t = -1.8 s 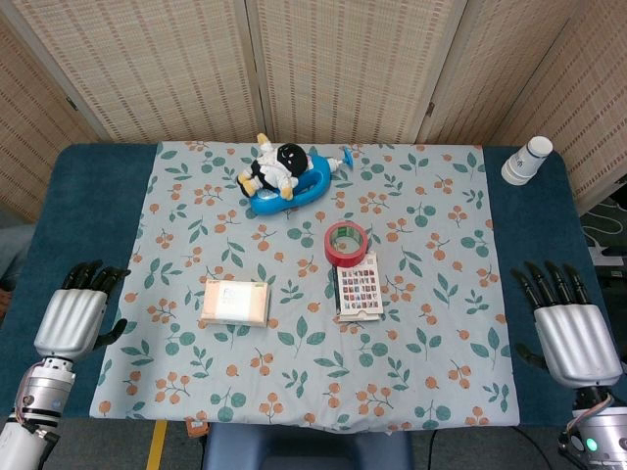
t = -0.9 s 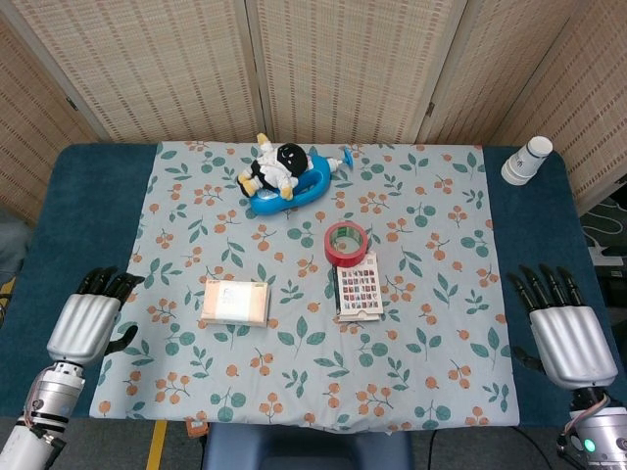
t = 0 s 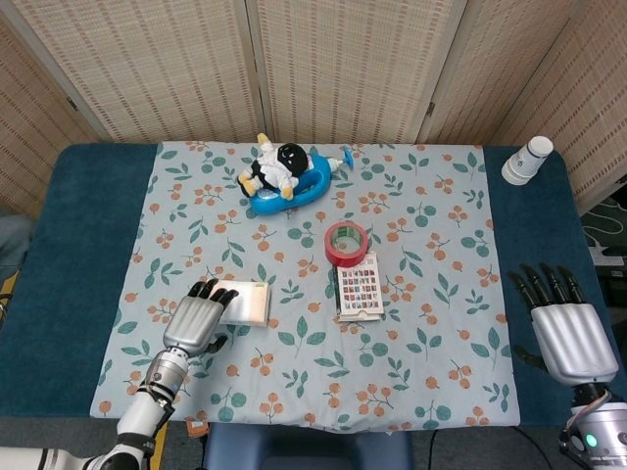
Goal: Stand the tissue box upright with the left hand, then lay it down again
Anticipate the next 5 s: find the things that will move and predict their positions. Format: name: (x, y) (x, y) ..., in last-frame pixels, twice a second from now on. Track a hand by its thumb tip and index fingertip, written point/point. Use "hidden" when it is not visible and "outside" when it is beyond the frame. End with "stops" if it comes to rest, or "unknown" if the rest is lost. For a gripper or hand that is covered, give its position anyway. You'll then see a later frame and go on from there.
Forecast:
peach and white tissue pack: (235, 303) (235, 303) (235, 303) (235, 303) (233, 303) (253, 291) (265, 266) (237, 258) (235, 270) (230, 278) (226, 279)
left robot hand: (225, 337)/(237, 292) (237, 322)/(245, 266) (256, 326)/(267, 271) (252, 326)/(265, 275) (248, 325)/(261, 279) (266, 314)/(273, 268) (274, 286)/(260, 242) (245, 273)/(217, 235) (242, 283)/(215, 247) (238, 291)/(212, 252) (235, 297)/(207, 245)

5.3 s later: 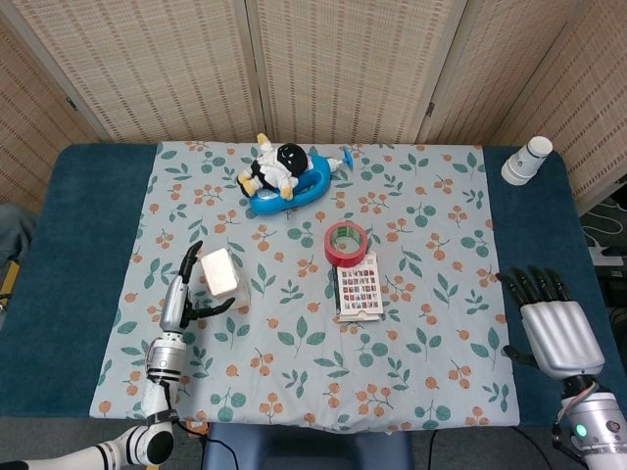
peach and white tissue pack: (225, 279) (225, 279) (225, 279) (225, 279) (225, 279) (225, 279) (225, 279) (225, 278) (235, 268) (262, 246) (259, 247)
left robot hand: (233, 300)/(201, 242) (220, 295)/(190, 232) (233, 298)/(221, 229) (248, 304)/(252, 233) (242, 303)/(247, 234) (233, 300)/(236, 233) (229, 298)/(230, 233) (226, 296)/(226, 237) (232, 285)/(229, 235) (252, 267)/(243, 219) (245, 273)/(229, 231)

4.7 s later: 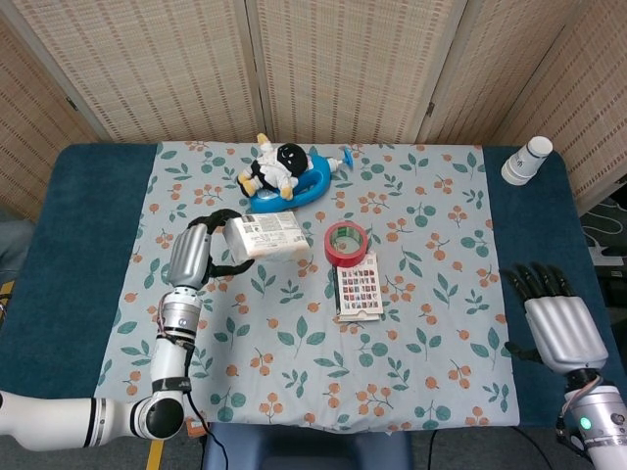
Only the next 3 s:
peach and white tissue pack: (267, 238) (254, 254) (251, 267) (248, 277) (246, 280) (240, 282) (238, 282)
left robot hand: (253, 260)/(240, 214) (240, 281)/(222, 242) (238, 292)/(222, 255) (236, 302)/(220, 265) (233, 305)/(212, 268) (229, 304)/(199, 253) (211, 289)/(182, 230)

